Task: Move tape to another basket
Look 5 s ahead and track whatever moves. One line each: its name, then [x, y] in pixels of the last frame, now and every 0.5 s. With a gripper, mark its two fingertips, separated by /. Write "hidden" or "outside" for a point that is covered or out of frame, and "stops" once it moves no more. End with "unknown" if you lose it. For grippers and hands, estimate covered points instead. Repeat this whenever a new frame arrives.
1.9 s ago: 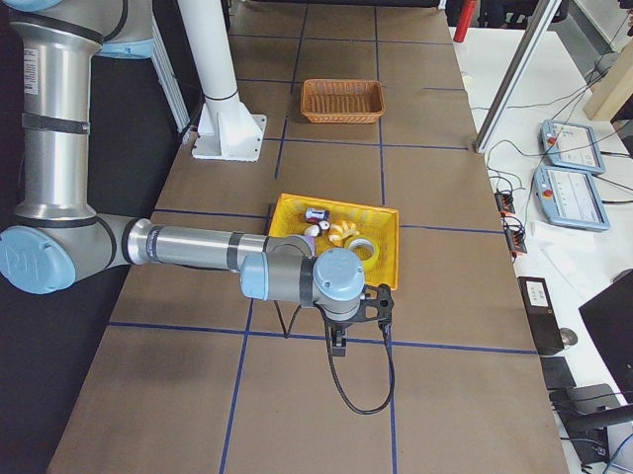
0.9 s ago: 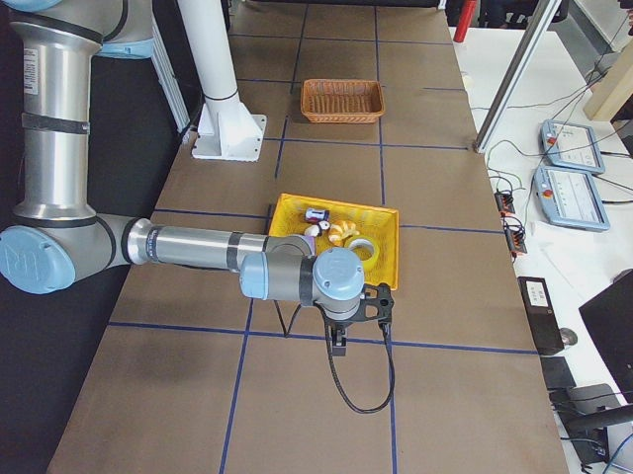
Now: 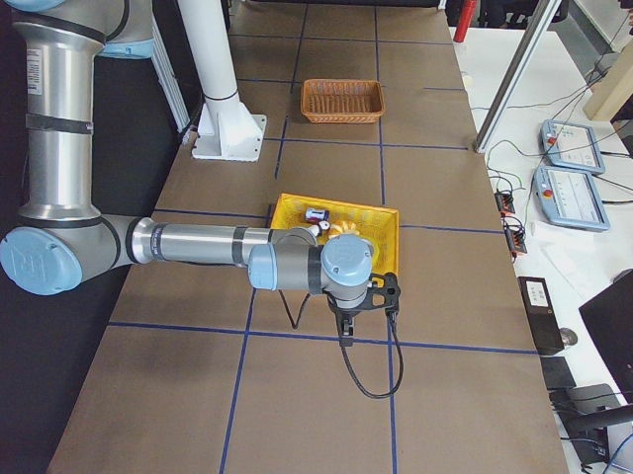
yellow tape roll: [361, 253] [361, 253] [361, 253] [361, 253] [361, 253] [361, 253] [361, 253] [361, 253] [361, 253] [361, 253] [370, 218]
robot's right gripper: [345, 302]/[345, 338] [365, 269]/[370, 302] [373, 242]/[379, 272] [369, 234]/[372, 261] [369, 237]/[370, 263] [368, 243]/[368, 268] [363, 248]/[363, 273] [358, 254]/[358, 278] [357, 259]/[357, 276] [358, 265]/[358, 270] [373, 247]/[373, 252]

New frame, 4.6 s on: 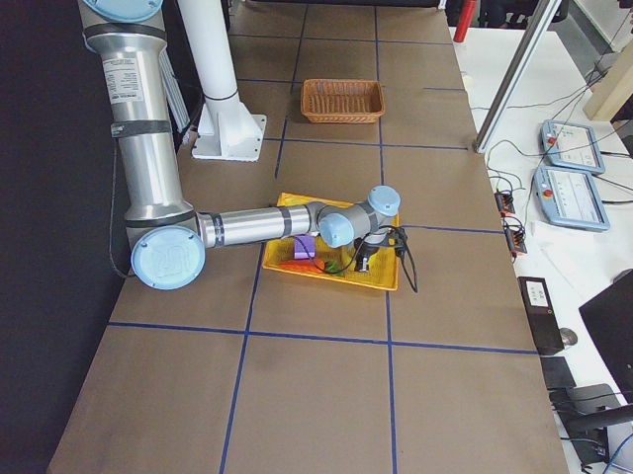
yellow tape roll: [361, 253] [371, 213] [382, 172] [375, 134] [362, 96] [347, 63] [324, 51] [308, 44] [302, 44] stops
robot's left gripper: outside outside outside outside [356, 21]/[354, 22] [345, 45]/[347, 41] [330, 45]/[337, 30] [317, 41]/[329, 20] [309, 40]/[322, 18] [302, 43]/[316, 21] [301, 43]/[315, 21]
robot's right gripper: [359, 264]/[359, 269] [375, 240]/[375, 245] [384, 179]/[383, 184] [365, 130]/[363, 135] [356, 103]/[354, 108] [346, 81]/[344, 86] [324, 63]/[322, 69] [303, 56]/[301, 61] [295, 54]/[293, 59] stops

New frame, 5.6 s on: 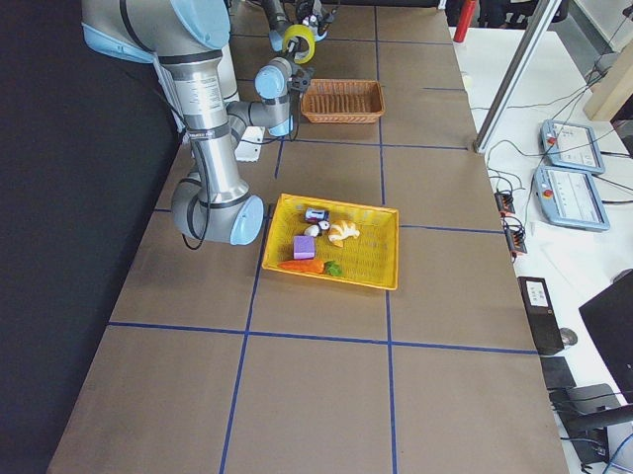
yellow tape roll: [298, 44] [301, 39] [306, 38] [320, 48] [333, 58] [335, 70] [336, 82] [338, 93] [341, 101] stops
robot's left gripper: [302, 41]/[312, 25] [306, 31]/[306, 31] [311, 28]/[311, 28] [326, 38]/[326, 38] [338, 57]/[338, 57] [339, 80]/[339, 80] [333, 97]/[333, 97] [335, 103]/[335, 103] [341, 97]/[339, 102] [354, 68]/[349, 81] [365, 35]/[360, 45]
robot's right gripper: [294, 53]/[292, 59] [298, 43]/[290, 67] [298, 45]/[293, 70] [313, 68]/[312, 95] [346, 109]/[347, 134] [365, 143]/[367, 165] [371, 173]/[377, 194] [372, 196]/[381, 220] [366, 212]/[376, 237] [360, 242]/[371, 270] [340, 275]/[347, 307]

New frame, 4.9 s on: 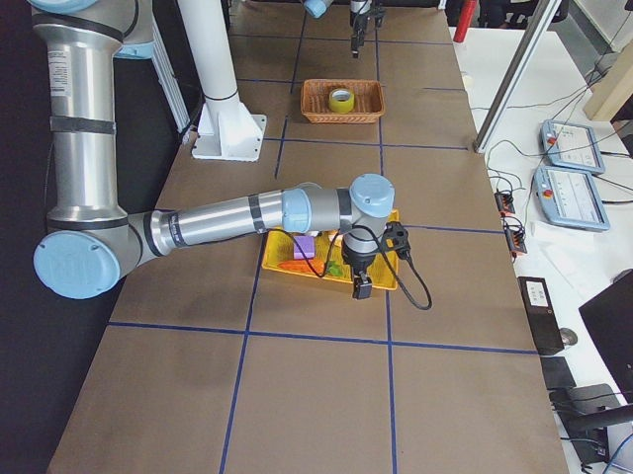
robot's left gripper: [363, 44]/[357, 55] [366, 13]/[361, 22] [364, 0]/[360, 8] outside/[355, 3] outside/[350, 2] stops
robot's right gripper: [345, 268]/[354, 299] [338, 290]/[345, 323] [345, 296]/[350, 331] [344, 289]/[346, 324] [345, 287]/[346, 322] [346, 287]/[347, 322] [347, 288]/[348, 323] [347, 289]/[348, 324] [347, 297]/[348, 333] stops

